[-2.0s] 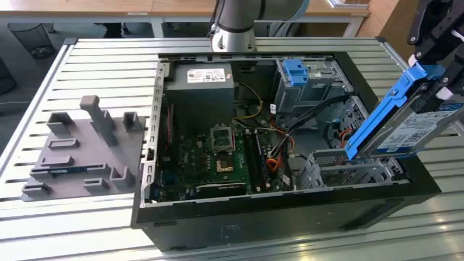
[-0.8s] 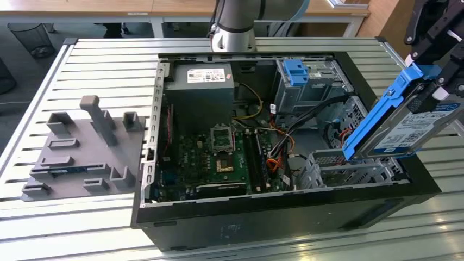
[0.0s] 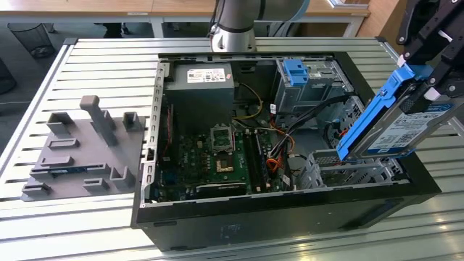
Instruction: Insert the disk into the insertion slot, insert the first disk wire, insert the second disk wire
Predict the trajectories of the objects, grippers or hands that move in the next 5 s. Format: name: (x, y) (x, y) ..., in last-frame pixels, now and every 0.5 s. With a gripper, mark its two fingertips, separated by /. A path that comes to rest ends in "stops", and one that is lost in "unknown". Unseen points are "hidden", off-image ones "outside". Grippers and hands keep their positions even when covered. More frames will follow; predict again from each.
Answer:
hard disk in blue caddy: (405, 115) (399, 116) (396, 116) (394, 117) (391, 118) (387, 119) (384, 121) (380, 121) (378, 122) (375, 123) (372, 123)
gripper: (395, 91)/(408, 108) (389, 91)/(402, 109) (386, 93)/(399, 110) (384, 94)/(397, 111) (380, 96)/(392, 112) (377, 99)/(388, 115) (374, 100)/(384, 117) (370, 101)/(380, 117) (367, 102)/(377, 118) (365, 103)/(374, 119) (362, 103)/(371, 119)

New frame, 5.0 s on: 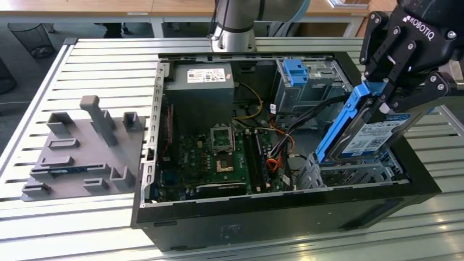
hard disk in blue caddy: (372, 123) (371, 124) (370, 126) (368, 127) (367, 129) (366, 130) (365, 132) (364, 134) (363, 135) stops
gripper: (362, 103)/(371, 119) (360, 104)/(370, 120) (359, 106)/(369, 121) (358, 108)/(367, 123) (357, 110)/(365, 125) (356, 111)/(364, 127) (354, 113)/(363, 129) (353, 115)/(362, 130) (353, 116)/(361, 131) stops

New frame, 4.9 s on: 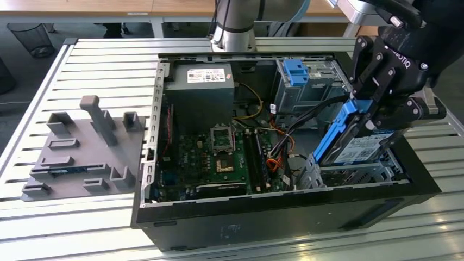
hard disk in blue caddy: (362, 137) (361, 138) (360, 140) (359, 142) (357, 144) (356, 146) (355, 148) (353, 149) (352, 151) (351, 152) (349, 155)
gripper: (351, 118)/(359, 133) (350, 120)/(358, 135) (349, 121)/(357, 136) (348, 124)/(355, 139) (346, 126)/(354, 141) (345, 127)/(353, 142) (344, 129)/(352, 144) (343, 131)/(350, 146) (342, 132)/(349, 147) (341, 134)/(348, 149) (339, 137)/(346, 151)

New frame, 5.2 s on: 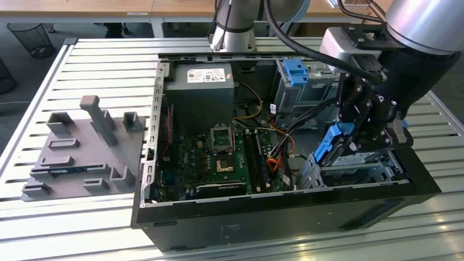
hard disk in blue caddy: (349, 156) (348, 157) (346, 159) (344, 163) (337, 173) (334, 178) stops
gripper: (339, 138)/(345, 152) (337, 140)/(344, 154) (336, 141)/(343, 156) (335, 143)/(342, 157) (334, 141)/(342, 160) (335, 145)/(340, 158) (336, 151)/(337, 154) (336, 153)/(336, 153) stops

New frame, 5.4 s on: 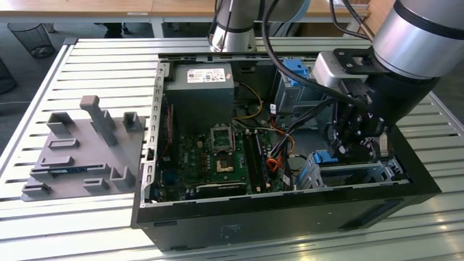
gripper: (336, 155)/(336, 155) (339, 154)/(340, 155) (343, 154)/(343, 155) (344, 154)/(344, 154) (346, 152)/(346, 153) (348, 149)/(348, 149) (350, 147)/(350, 147) (351, 146)/(352, 146) (353, 144)/(353, 145) (355, 144)/(355, 144) (357, 143)/(357, 143)

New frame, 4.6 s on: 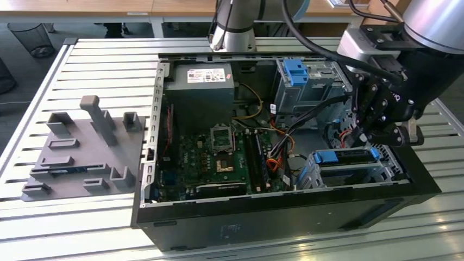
gripper: (355, 144)/(355, 144) (357, 142)/(358, 142) (359, 141)/(359, 141) (359, 139)/(359, 140) (359, 138)/(359, 138) (359, 137)/(359, 137) (358, 133)/(358, 134) (357, 130)/(357, 130) (357, 129)/(358, 129) (356, 126)/(358, 132) (355, 122)/(359, 137)

